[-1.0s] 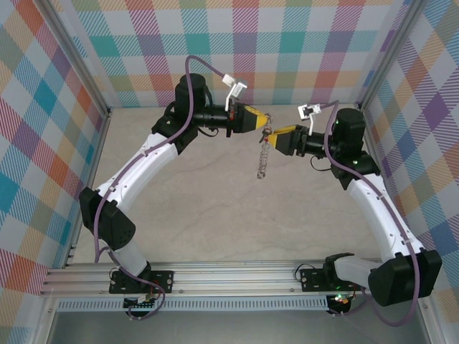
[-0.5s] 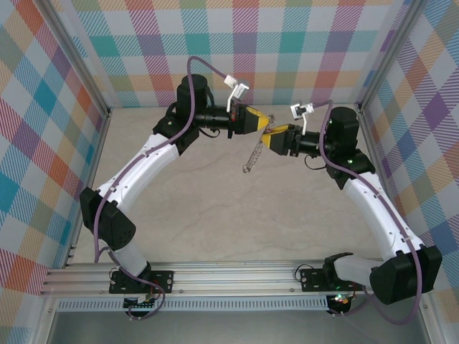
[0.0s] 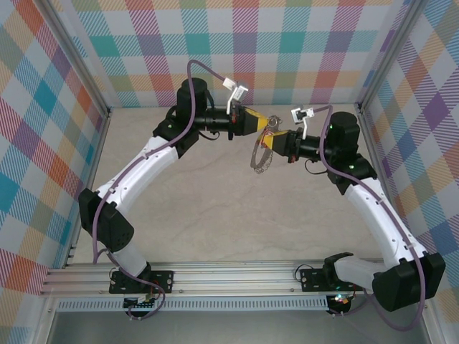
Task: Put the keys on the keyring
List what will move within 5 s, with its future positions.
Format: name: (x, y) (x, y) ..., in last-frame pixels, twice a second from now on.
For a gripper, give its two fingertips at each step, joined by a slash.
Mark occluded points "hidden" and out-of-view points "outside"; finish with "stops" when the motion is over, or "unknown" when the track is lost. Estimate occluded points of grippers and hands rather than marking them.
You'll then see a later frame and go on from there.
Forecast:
metal key holder with rings: (265, 144) (257, 149) (261, 150) (260, 152) (261, 152) (262, 152) (261, 147) (263, 152) (262, 154) (264, 134) (260, 153)
key with red tag: (264, 140) (268, 140) (268, 137) (271, 134) (272, 135) (270, 137) (270, 130) (270, 130) (268, 134) (267, 121) (271, 158)
robot's left gripper: (267, 122)/(267, 122) (264, 123)/(264, 123) (264, 125)/(264, 125) (265, 126)/(265, 126) (265, 126)/(265, 126) (264, 126)/(265, 126) (264, 127)/(264, 127) (260, 126)/(263, 130) (237, 122)/(243, 127) (225, 124)/(233, 128) (224, 131)/(232, 134)
robot's right gripper: (265, 139)/(266, 139) (269, 138)/(269, 138) (269, 134)/(269, 134) (272, 132)/(272, 132) (272, 134)/(272, 133) (270, 137)/(270, 137) (270, 128)/(271, 128) (270, 129)/(271, 129) (268, 133)/(269, 133) (267, 119)/(268, 119) (272, 160)/(272, 160)

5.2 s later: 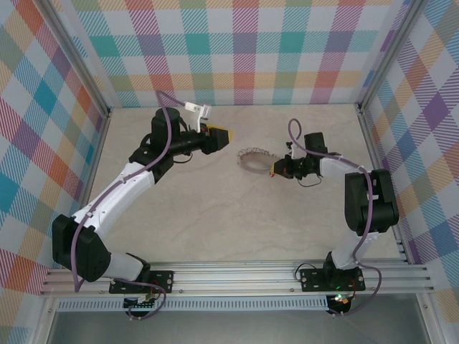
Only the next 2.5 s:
key with red tag: (273, 173) (267, 191) (266, 195) stops
robot's left gripper: (224, 130)/(231, 133) (223, 134)/(230, 136) (213, 138)/(226, 143) (159, 152)/(186, 153) (141, 177)/(167, 175) (147, 171)/(171, 169)
robot's right gripper: (271, 171)/(272, 171) (266, 191)/(266, 192) (269, 178)/(285, 182) (307, 151)/(332, 159) (319, 170)/(344, 177) (307, 168)/(331, 171)

